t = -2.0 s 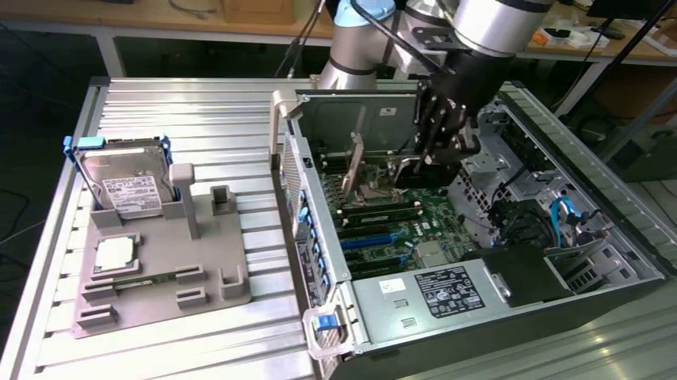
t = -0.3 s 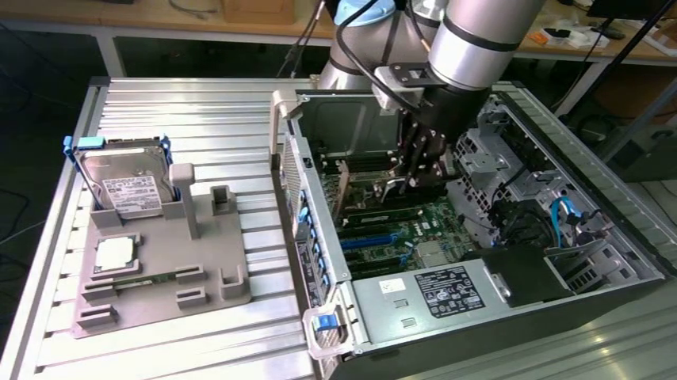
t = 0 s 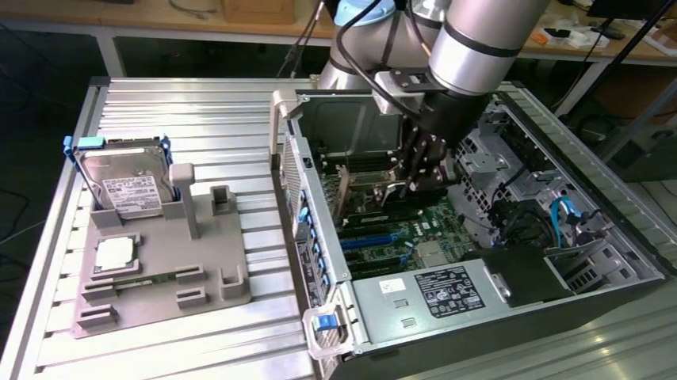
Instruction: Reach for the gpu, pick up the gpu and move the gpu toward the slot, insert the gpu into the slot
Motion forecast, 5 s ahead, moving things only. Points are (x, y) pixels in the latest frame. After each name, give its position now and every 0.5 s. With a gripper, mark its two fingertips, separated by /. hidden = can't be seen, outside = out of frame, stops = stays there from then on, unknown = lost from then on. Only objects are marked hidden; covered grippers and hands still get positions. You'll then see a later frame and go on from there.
black graphics card: (391, 197) (390, 201) (386, 205) (382, 207) (380, 210) (378, 212) (375, 212) (374, 214) stops
gripper: (404, 182)/(409, 191) (403, 186)/(407, 196) (398, 189)/(403, 199) (394, 192)/(398, 201) (394, 197)/(398, 206) (391, 199)/(395, 208) (388, 200)/(392, 209) (387, 201)/(391, 211) stops

